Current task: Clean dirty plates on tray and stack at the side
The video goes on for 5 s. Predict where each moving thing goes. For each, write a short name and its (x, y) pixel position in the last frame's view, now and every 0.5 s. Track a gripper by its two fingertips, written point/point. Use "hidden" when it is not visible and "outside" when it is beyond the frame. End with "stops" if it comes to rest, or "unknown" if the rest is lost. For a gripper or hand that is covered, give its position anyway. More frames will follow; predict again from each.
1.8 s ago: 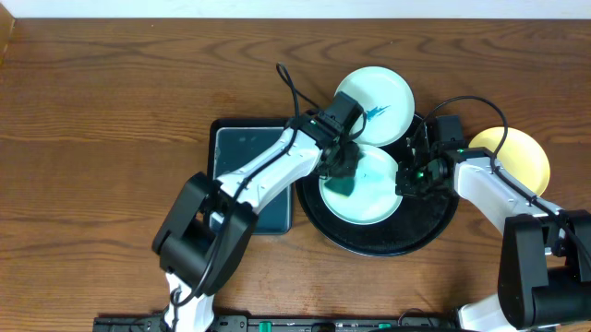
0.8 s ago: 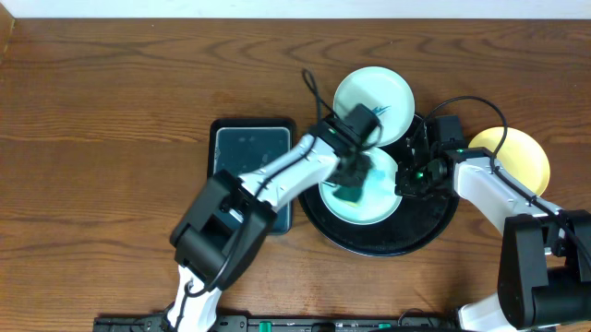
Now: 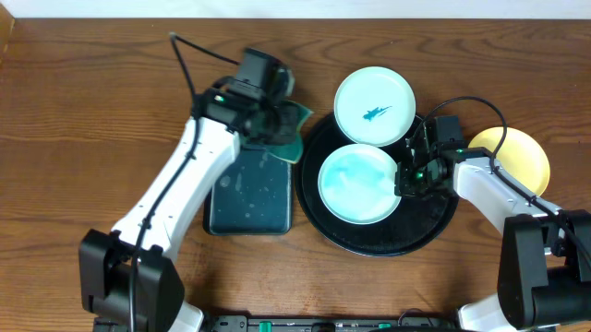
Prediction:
green and yellow sponge: (290, 133) (273, 144) (258, 158) (258, 167) (256, 156) (255, 160) (256, 170) (255, 164) (255, 163) (256, 167) (256, 172)
mint plate with blue wash: (359, 184) (359, 184) (359, 184) (359, 184) (359, 184) (359, 184) (359, 184) (359, 184) (359, 184) (366, 172) (372, 160)
robot's left gripper: (284, 128)/(286, 128) (259, 141)/(261, 141) (254, 152)/(257, 152) (255, 161)/(257, 161) (251, 140)/(254, 140) (252, 156)/(254, 156) (253, 168)/(255, 168) (252, 154)/(254, 154) (253, 157)/(255, 157) (254, 167)/(256, 167) (254, 167)/(257, 167)
robot's right gripper: (400, 188)/(400, 188) (400, 188)/(400, 188) (400, 188)/(400, 188) (400, 188)/(400, 188) (400, 188)/(400, 188) (400, 188)/(400, 188) (400, 188)/(400, 188) (399, 188)/(402, 188) (400, 186)/(402, 187) (399, 186)/(399, 186) (405, 168)/(405, 168)

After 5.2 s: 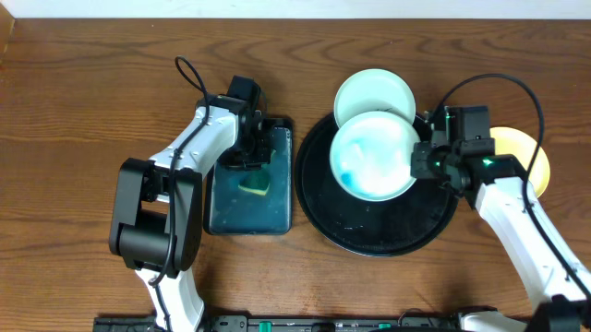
mint plate with blue wash: (375, 156) (391, 142) (380, 137) (383, 136) (386, 135) (399, 135) (456, 139) (501, 152) (508, 161) stops
robot's right gripper: (421, 154)/(421, 154) (437, 136)/(437, 136) (419, 125)/(419, 125) (410, 119)/(410, 119) (411, 119)/(411, 119) (451, 126)/(451, 126) (498, 157)/(498, 157) (544, 182)/(544, 182) (523, 146)/(539, 164) (449, 126)/(472, 132) (406, 127)/(423, 129)

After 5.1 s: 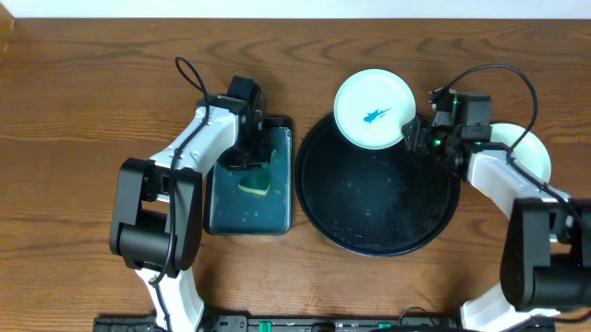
green and yellow sponge: (257, 173) (257, 173) (257, 173) (257, 173) (257, 173) (257, 173) (257, 173) (257, 173) (253, 165) (248, 159) (252, 170)
mint plate with blue streak: (374, 109) (372, 127) (357, 158) (351, 164) (346, 166) (342, 167) stops
robot's left gripper: (255, 167)/(257, 166) (255, 167)/(257, 166) (255, 167)/(257, 167) (255, 167)/(257, 167) (255, 167)/(257, 167) (255, 167)/(257, 167) (255, 167)/(257, 167) (255, 167)/(257, 167) (247, 159)/(249, 159) (246, 151)/(249, 151) (250, 168)/(252, 168)
robot's right gripper: (404, 129)/(420, 131) (405, 138)/(405, 138) (392, 176)/(392, 176) (382, 157)/(390, 161) (391, 144)/(401, 147) (383, 155)/(393, 157) (380, 152)/(390, 154) (378, 169)/(381, 169) stops

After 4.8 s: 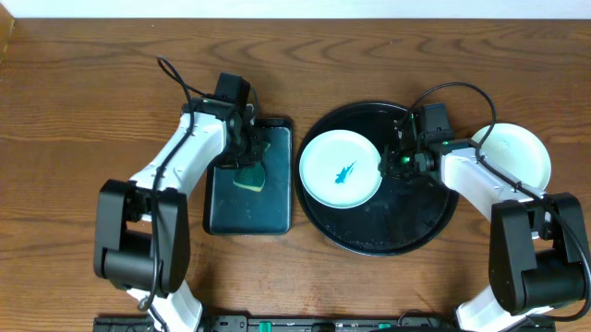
green and yellow sponge: (251, 167) (253, 175) (253, 175) (253, 175) (253, 175) (250, 156) (250, 135) (248, 112) (247, 105) (246, 100) (246, 100)
robot's left gripper: (249, 161)/(251, 161) (251, 170)/(253, 170) (251, 170)/(253, 170) (251, 170)/(253, 170) (250, 169)/(253, 169) (247, 146)/(249, 146) (248, 132)/(250, 132) (244, 106)/(247, 106) (241, 99)/(243, 99) stops

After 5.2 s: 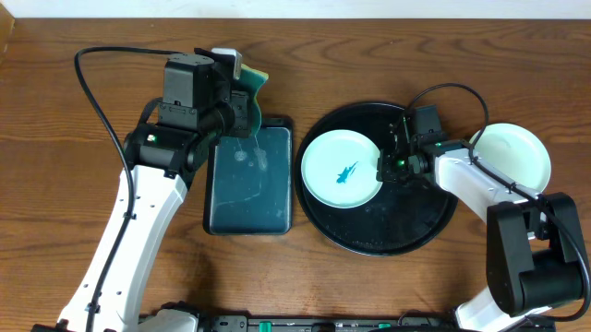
green and yellow sponge: (246, 100) (246, 100) (246, 100) (242, 99) (234, 102) (224, 107) (214, 113) (230, 116) (245, 119) (251, 120) (252, 126)
robot's left gripper: (241, 99)/(243, 99) (241, 98)/(243, 99) (240, 98)/(243, 99) (236, 97)/(238, 98) (230, 102)/(232, 102) (225, 114)/(227, 114) (208, 111)/(210, 111) (236, 111)/(239, 112) stops

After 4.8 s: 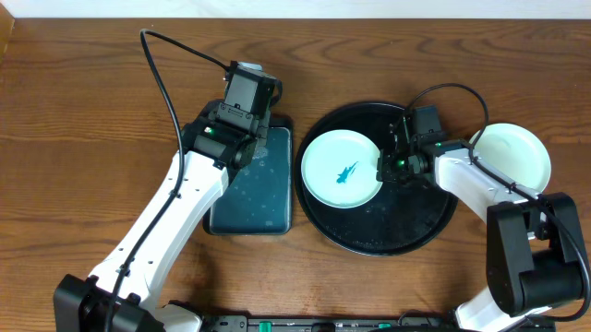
green and yellow sponge: (251, 120) (253, 134) (251, 143) (248, 146) (248, 146) (272, 144) (306, 117) (332, 155) (344, 167) (343, 166) (362, 170)
robot's left gripper: (235, 111)/(238, 111) (248, 125)/(250, 125) (237, 141)/(239, 140) (246, 142)/(248, 142) (246, 142)/(248, 141) (271, 139)/(273, 139) (307, 115)/(309, 115) (344, 157)/(346, 157) (342, 154)/(345, 154) (334, 164)/(336, 164) (368, 167)/(370, 167)

